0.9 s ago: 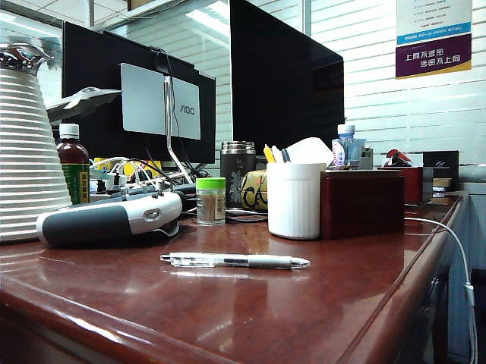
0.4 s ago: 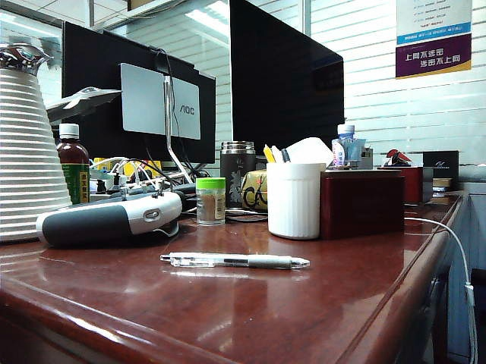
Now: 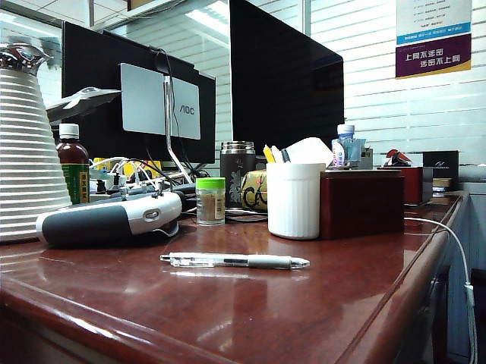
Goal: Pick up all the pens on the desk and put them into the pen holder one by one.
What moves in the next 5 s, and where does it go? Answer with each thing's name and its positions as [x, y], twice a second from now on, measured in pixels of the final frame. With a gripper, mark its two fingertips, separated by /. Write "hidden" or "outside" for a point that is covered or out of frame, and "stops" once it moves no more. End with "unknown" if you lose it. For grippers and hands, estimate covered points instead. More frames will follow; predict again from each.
clear pen with grey grip: [235, 261] [235, 261] [235, 261] [235, 261] [235, 261] [235, 261] [234, 247] [227, 162] [221, 77] [264, 51] [270, 100]
robot's left gripper: outside outside outside [84, 94]/[137, 58] [82, 135]/[142, 114] [58, 169]/[121, 153] [62, 165]/[124, 148] [63, 164]/[125, 148] [64, 163]/[125, 146] [60, 163]/[123, 148] [53, 162]/[117, 150]
robot's right gripper: outside outside [300, 4]/[323, 22] [276, 178]/[292, 175] [228, 251]/[240, 232] [220, 270]/[231, 253] [229, 285]/[239, 271] [230, 277]/[231, 276] [206, 91]/[208, 92] [262, 25]/[264, 26] [268, 97]/[270, 98]

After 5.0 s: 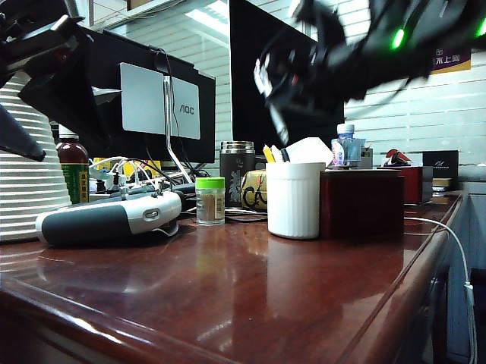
clear pen with grey grip: [270, 101] [273, 124] [268, 135] [274, 168] [277, 173] stops
robot's left gripper: [53, 162]/[117, 150] [51, 161]/[116, 150] [51, 161]/[116, 150] [47, 166]/[112, 156] [47, 166]/[112, 155] [77, 23]/[78, 22] outside outside outside/[0, 113] outside outside
robot's right gripper: [268, 97]/[270, 98] [270, 121]/[272, 122] [263, 135]/[277, 137] [266, 125]/[287, 128] [283, 38]/[305, 44] outside outside outside outside outside outside

